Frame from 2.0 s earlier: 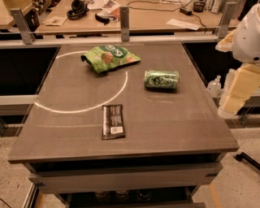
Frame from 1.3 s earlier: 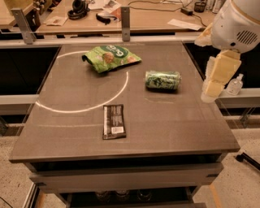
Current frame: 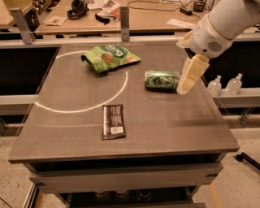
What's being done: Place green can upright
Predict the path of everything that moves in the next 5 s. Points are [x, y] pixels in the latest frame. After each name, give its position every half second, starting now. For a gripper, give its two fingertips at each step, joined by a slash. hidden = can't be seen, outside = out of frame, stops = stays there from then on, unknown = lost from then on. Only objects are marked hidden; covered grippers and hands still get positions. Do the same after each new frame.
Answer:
green can: [162, 80] [162, 80] [162, 80] [162, 80] [162, 80] [162, 80] [162, 80] [163, 77] [168, 71] [172, 64] [176, 58]
robot gripper: [181, 93]/[178, 44] [173, 90]/[172, 47] [169, 91]/[167, 50] [166, 94]/[161, 54] [163, 95]/[157, 57] [164, 95]/[158, 64] [165, 92]/[161, 71] [167, 88]/[163, 71] [172, 83]/[167, 66] [176, 78]/[171, 60] [179, 73]/[172, 56]

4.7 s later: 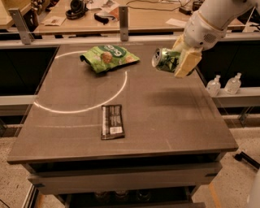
green can: [173, 62] [175, 56] [172, 50] [173, 53] [172, 55] [172, 60] [173, 68] [174, 76] [176, 86] [176, 88] [176, 89]
robot gripper: [178, 76]/[172, 58] [177, 72]/[170, 55] [170, 68]/[166, 52] [168, 70]/[165, 54] [167, 71]/[164, 55] [166, 75]/[164, 58] [167, 82]/[164, 66] [167, 90]/[164, 74] [168, 99]/[165, 84] [168, 102]/[165, 86] [169, 103]/[164, 87]

